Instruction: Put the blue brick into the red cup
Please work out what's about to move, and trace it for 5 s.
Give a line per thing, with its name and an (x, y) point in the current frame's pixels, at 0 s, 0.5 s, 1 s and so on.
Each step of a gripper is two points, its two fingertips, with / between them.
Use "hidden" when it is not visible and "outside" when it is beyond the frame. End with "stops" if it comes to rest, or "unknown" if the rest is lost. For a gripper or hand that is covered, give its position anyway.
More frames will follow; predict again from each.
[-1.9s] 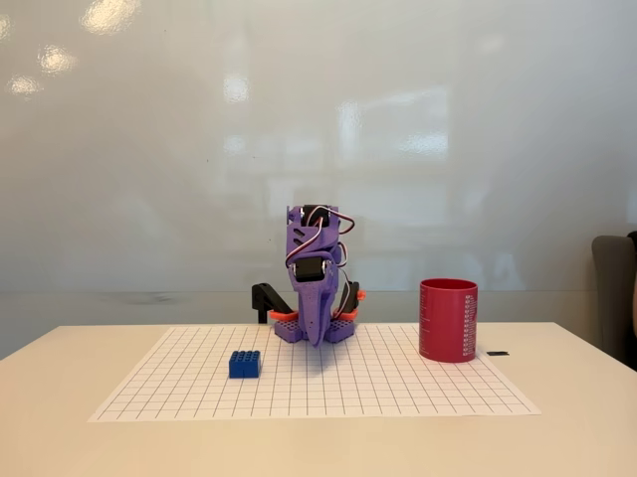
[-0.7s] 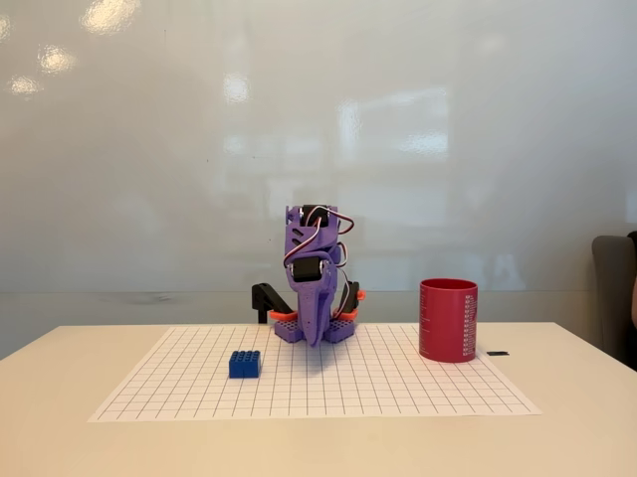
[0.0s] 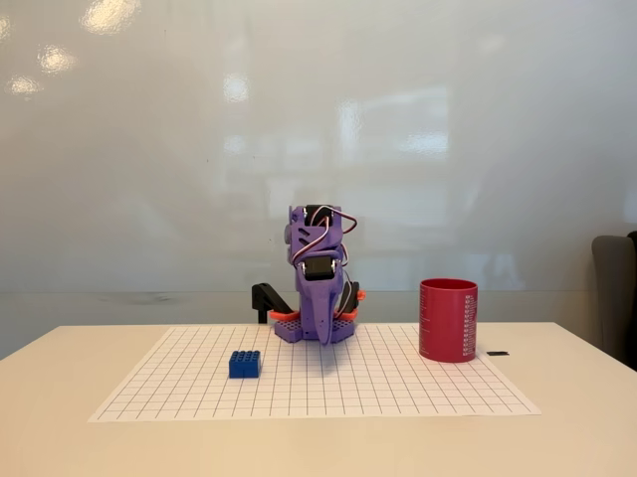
gripper: (326, 348)/(326, 348) (322, 336)/(322, 336) (298, 324)/(298, 324) (279, 350)/(279, 350) (259, 319)/(259, 319) (260, 321)/(260, 321) (270, 332)/(270, 332) (270, 340)/(269, 340) (273, 334)/(201, 347) (282, 344)/(220, 365) (284, 353)/(239, 370)

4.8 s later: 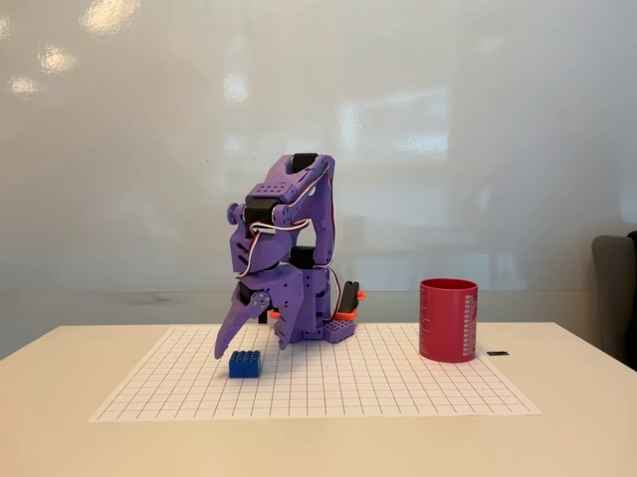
blue brick: (245, 364) (253, 362) (261, 360) (261, 317) (256, 247) (285, 187) (390, 204) (445, 241) (456, 253) hidden hidden
gripper: (282, 348)/(226, 369) (285, 355)/(268, 362) (284, 354)/(267, 362) (260, 333)/(241, 337) (223, 257)/(205, 251) (291, 194)/(285, 177) (419, 208)/(432, 195) (438, 246)/(455, 239) (445, 256)/(462, 250) (436, 256)/(498, 238) (437, 263)/(442, 262)

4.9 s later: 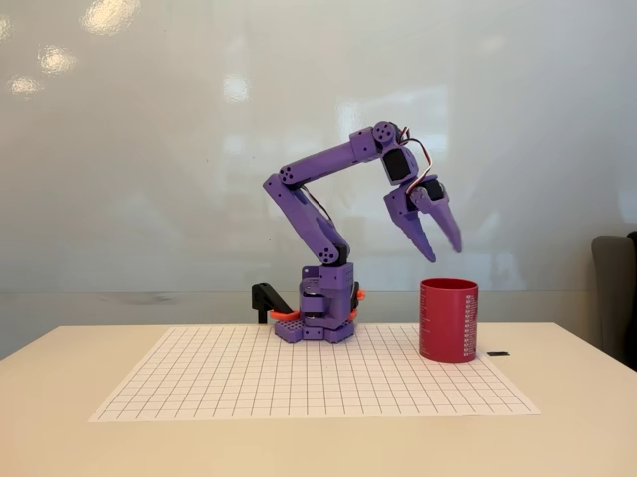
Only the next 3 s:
gripper: (437, 265)/(460, 258) (445, 262)/(445, 262) (388, 287)/(388, 287) (302, 161)/(302, 161) (313, 235)/(313, 234) (319, 348)/(319, 348) (314, 348)/(314, 348)

